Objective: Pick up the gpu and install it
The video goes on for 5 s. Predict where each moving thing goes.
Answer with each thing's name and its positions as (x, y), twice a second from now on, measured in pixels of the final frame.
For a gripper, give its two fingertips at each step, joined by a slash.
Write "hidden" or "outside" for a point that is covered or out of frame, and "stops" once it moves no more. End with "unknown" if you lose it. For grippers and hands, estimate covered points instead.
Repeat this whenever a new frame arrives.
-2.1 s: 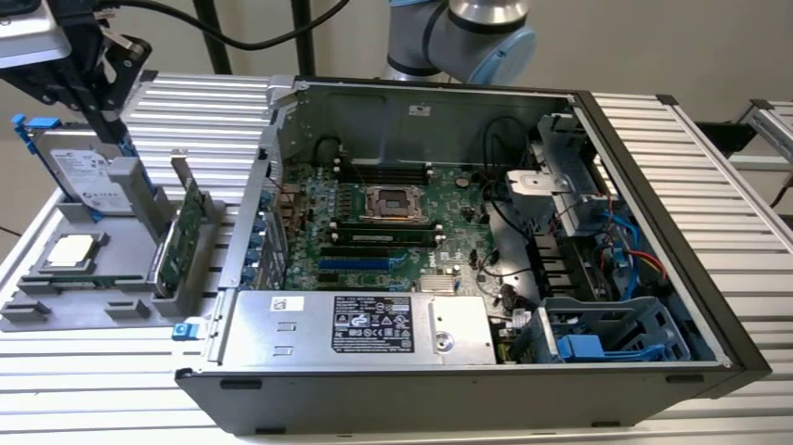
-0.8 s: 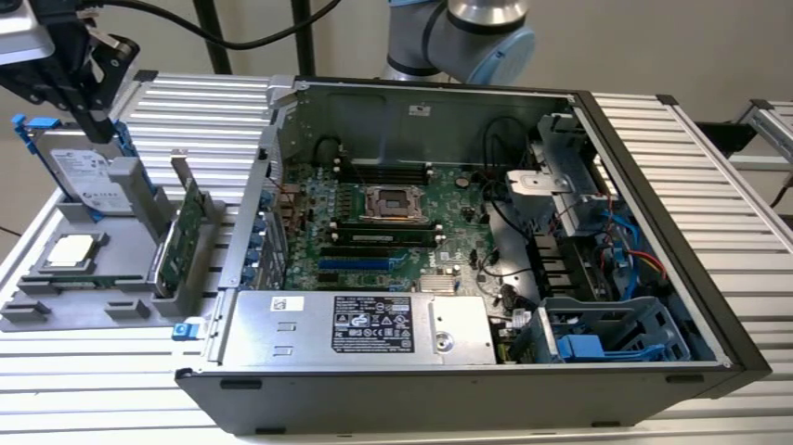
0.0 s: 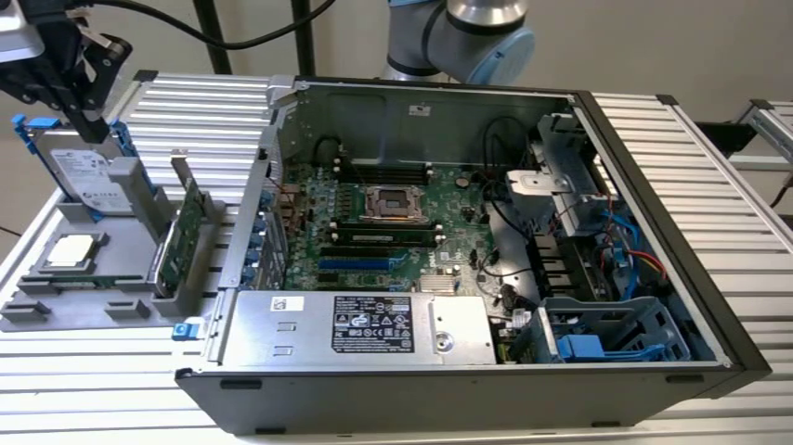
gripper: (105, 138)/(105, 138) (102, 138)/(102, 138) (102, 138)/(102, 138) (102, 138)/(102, 138) (143, 129)/(46, 125) (143, 129)/(46, 125) (144, 129)/(47, 125) (148, 129)/(51, 125) (151, 129)/(55, 125) stops

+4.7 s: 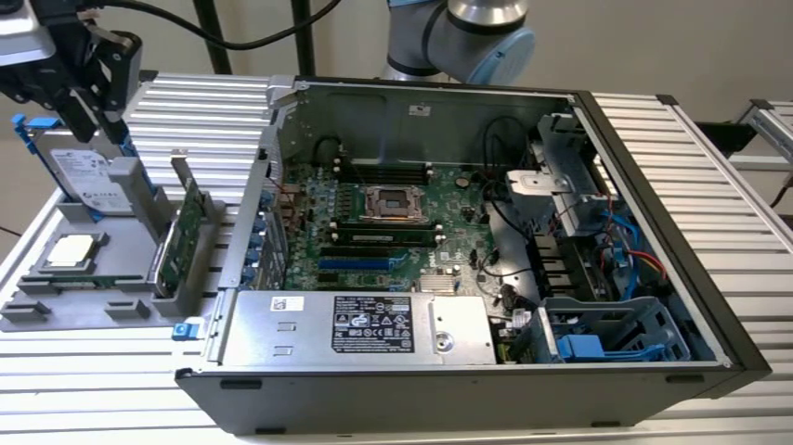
gripper: (153, 129)/(57, 125) (154, 131)/(58, 127) (155, 132)/(59, 128) (156, 133)/(61, 130) (157, 135)/(62, 131) (158, 136)/(63, 132) (160, 136)/(65, 133) (161, 137)/(66, 133) (162, 138)/(68, 134) stops

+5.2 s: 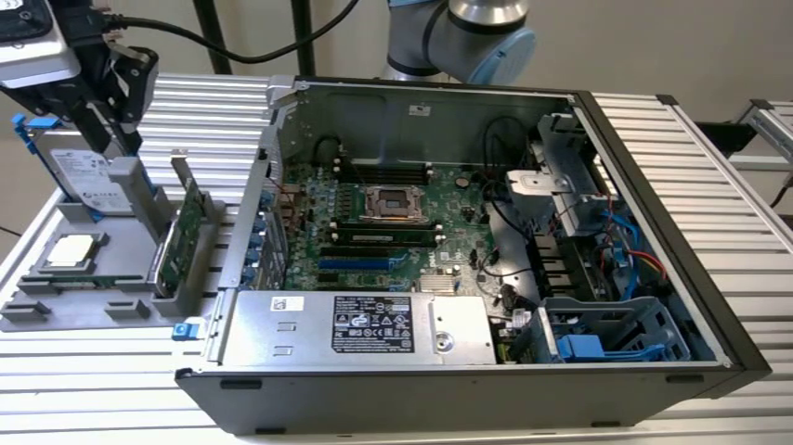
gripper: (167, 140)/(73, 136) (168, 142)/(75, 138) (170, 144)/(77, 141) (172, 147)/(80, 143) (173, 149)/(81, 146) (173, 149)/(81, 146) (174, 151)/(82, 147) (175, 153)/(84, 150) (177, 156)/(86, 153) stops

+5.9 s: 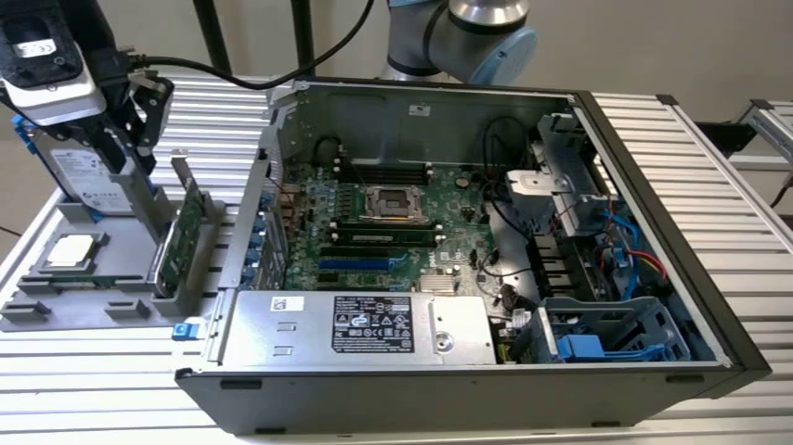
gripper: (180, 162)/(91, 158) (181, 163)/(91, 160) (182, 166)/(94, 163) (184, 170)/(96, 167) (185, 173)/(97, 170) (185, 176)/(99, 173) (186, 178)/(100, 175) (187, 180)/(101, 177) (188, 182)/(102, 179) stops

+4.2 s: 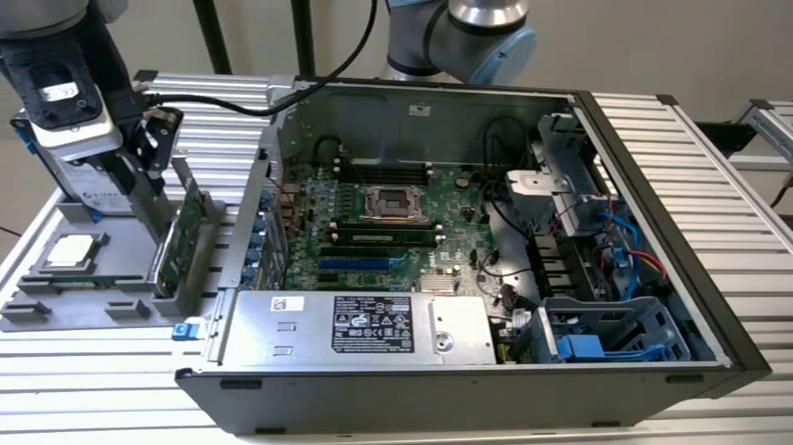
gripper: (188, 183)/(103, 180) (189, 186)/(104, 183) (190, 188)/(105, 185) (191, 190)/(106, 187) (191, 192)/(108, 190) (192, 194)/(109, 192) (193, 197)/(110, 194) (194, 199)/(111, 196) stops

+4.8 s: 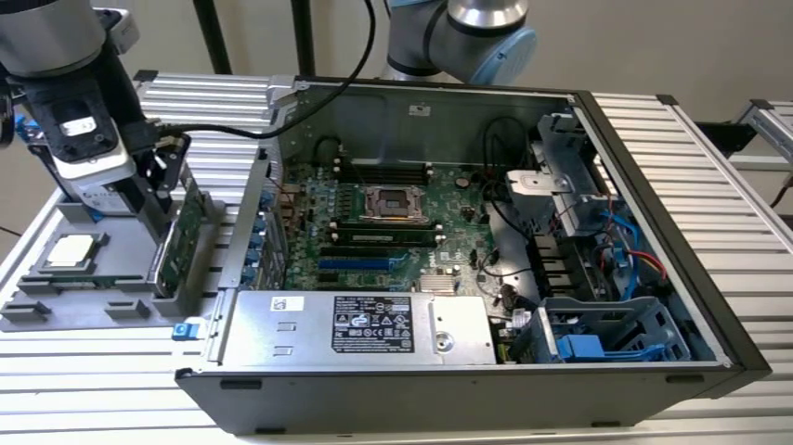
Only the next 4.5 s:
gripper: (195, 202)/(113, 199) (196, 203)/(114, 201) (196, 205)/(115, 203) (197, 207)/(117, 205) (198, 209)/(118, 206) (199, 210)/(119, 208) (199, 212)/(120, 210) stops

